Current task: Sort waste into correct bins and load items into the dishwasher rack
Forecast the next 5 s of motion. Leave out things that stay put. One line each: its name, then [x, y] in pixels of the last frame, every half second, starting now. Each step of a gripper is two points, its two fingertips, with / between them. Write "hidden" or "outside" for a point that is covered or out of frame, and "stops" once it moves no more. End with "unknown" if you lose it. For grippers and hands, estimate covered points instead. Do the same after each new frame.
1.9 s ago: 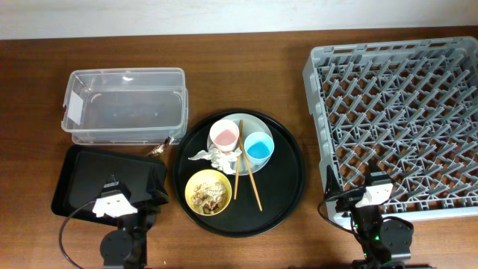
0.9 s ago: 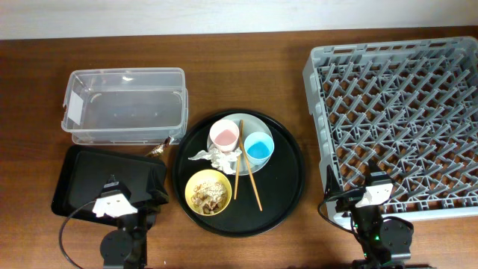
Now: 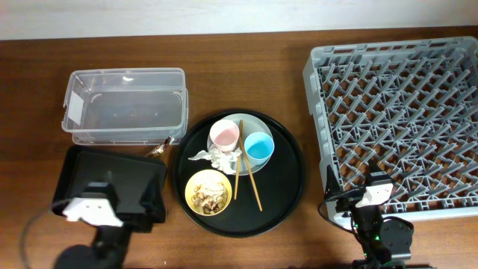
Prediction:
black rectangular tray: [109, 188] [109, 188] [109, 188] [109, 188] [109, 191] [109, 194] [109, 197] [109, 197] [108, 199] [104, 208] [100, 212]
robot's left gripper: [112, 174]/[156, 174] [126, 171]/[127, 171] [116, 184]/[133, 179] [137, 153]/[139, 153] [147, 149]/[147, 149] [139, 160]/[144, 160] [141, 150]/[153, 146] [130, 164]/[143, 156] [132, 150]/[132, 150] [125, 169]/[125, 168] [121, 155]/[133, 145]

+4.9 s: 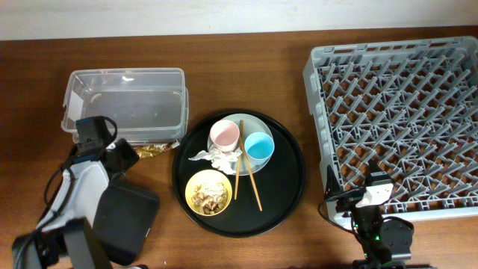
gold foil wrapper: [156, 149] [156, 149] [156, 149] [156, 149] [156, 147] [156, 145] [156, 143] [181, 157] [200, 164] [205, 163] [205, 163]
robot's left gripper: [121, 160]/[131, 152] [132, 161]/[143, 140] [137, 159]/[141, 143] [136, 157]/[141, 142] [138, 155]/[141, 143] [145, 152]/[145, 152] [144, 149]/[144, 149] [160, 158]/[160, 158] [183, 165]/[193, 156] [153, 179]/[153, 179] [148, 207]/[148, 207]

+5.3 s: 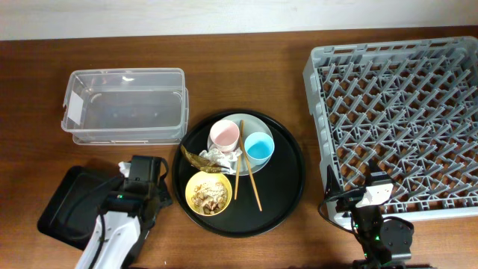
black rectangular tray: [98, 217] [103, 211] [108, 206] [111, 199] [114, 191] [118, 183] [119, 177] stops
robot's left gripper: [152, 195]/[152, 195] [163, 166]/[163, 165] [139, 169]/[139, 169] [142, 183]/[142, 183] [150, 155]/[150, 155] [173, 154]/[173, 154] [162, 148]/[162, 148] [162, 174]/[164, 174] [168, 183]/[175, 182] [168, 175]/[171, 175] [169, 178]/[174, 177]

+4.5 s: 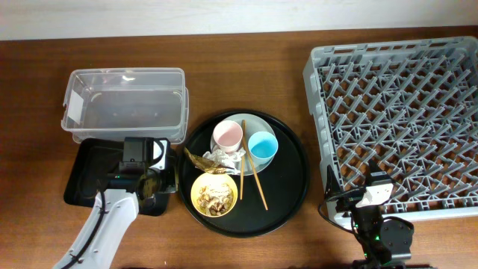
gold foil wrapper: [208, 164] [208, 164] [208, 164] [208, 164] [208, 164] [208, 164] [208, 164] [207, 164] [203, 159] [198, 156] [197, 158]
robot's left gripper: [168, 175]/[171, 175] [169, 178]/[174, 177] [172, 171]/[174, 171] [173, 163]/[174, 163] [172, 163]/[173, 163] [166, 159]/[181, 156] [187, 161]/[199, 153] [196, 164]/[199, 162] [186, 119]/[186, 119] [183, 142]/[195, 136] [189, 163]/[202, 160]

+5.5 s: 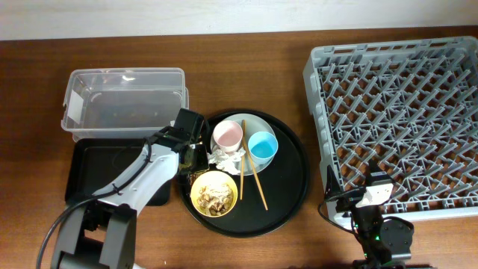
gold foil wrapper: [196, 158] [197, 159] [198, 159] [198, 158] [198, 160] [197, 164] [197, 164] [197, 164] [197, 155] [187, 112] [153, 91]
robot's left gripper: [188, 164]/[200, 162] [194, 163]/[194, 163] [189, 148]/[195, 147] [186, 165]/[196, 164] [187, 165]/[197, 164] [191, 162]/[200, 160] [189, 164]/[199, 163] [191, 166]/[200, 164] [194, 166]/[194, 166] [184, 117]/[184, 117] [145, 98]/[156, 94]

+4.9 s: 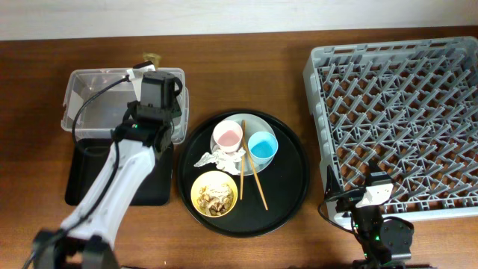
gold foil wrapper: [153, 87] [154, 106] [155, 114] stops
yellow bowl with food scraps: [214, 194] [214, 194] [214, 194] [214, 194] [214, 194] [214, 194] [213, 193] [214, 191] [215, 189] [214, 187] [196, 166]
robot's left gripper: [153, 95]/[154, 94] [145, 106]/[164, 102] [214, 173]/[218, 173] [233, 200]/[242, 202] [234, 196]/[243, 198] [233, 197]/[241, 199] [235, 197]/[236, 198] [230, 189]/[230, 189] [230, 189]/[230, 189] [235, 194]/[235, 194] [217, 175]/[217, 175]

